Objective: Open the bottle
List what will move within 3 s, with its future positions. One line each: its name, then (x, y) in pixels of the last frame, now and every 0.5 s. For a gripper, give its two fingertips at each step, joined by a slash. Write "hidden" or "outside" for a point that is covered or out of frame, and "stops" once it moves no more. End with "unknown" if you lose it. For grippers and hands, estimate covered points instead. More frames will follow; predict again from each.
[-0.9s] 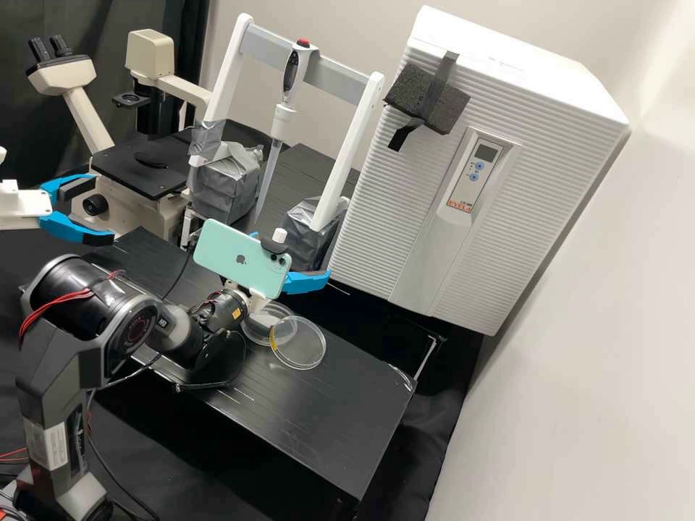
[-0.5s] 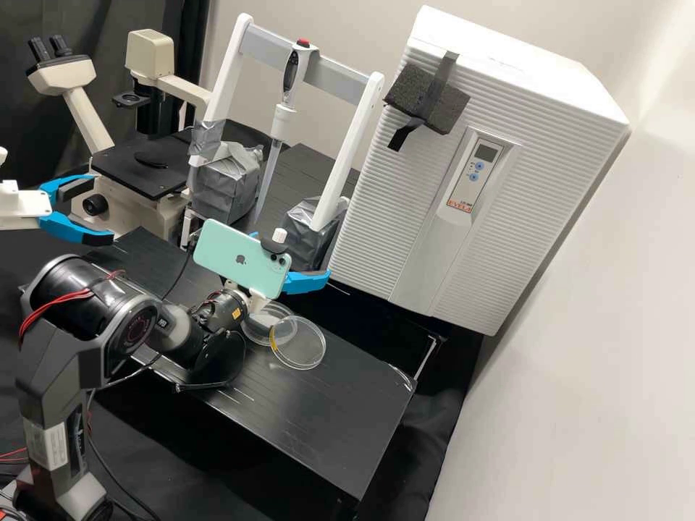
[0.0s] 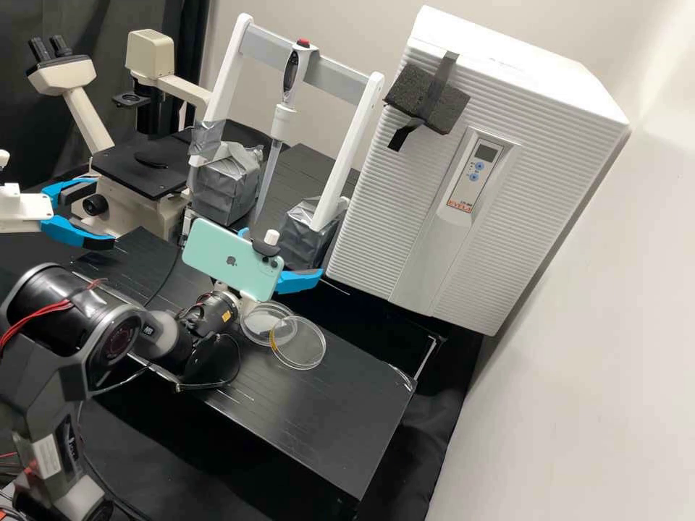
robot's right gripper: (322, 276)/(237, 228) (285, 268)/(197, 226) (257, 252)/(234, 241) (256, 250)/(232, 240) stops

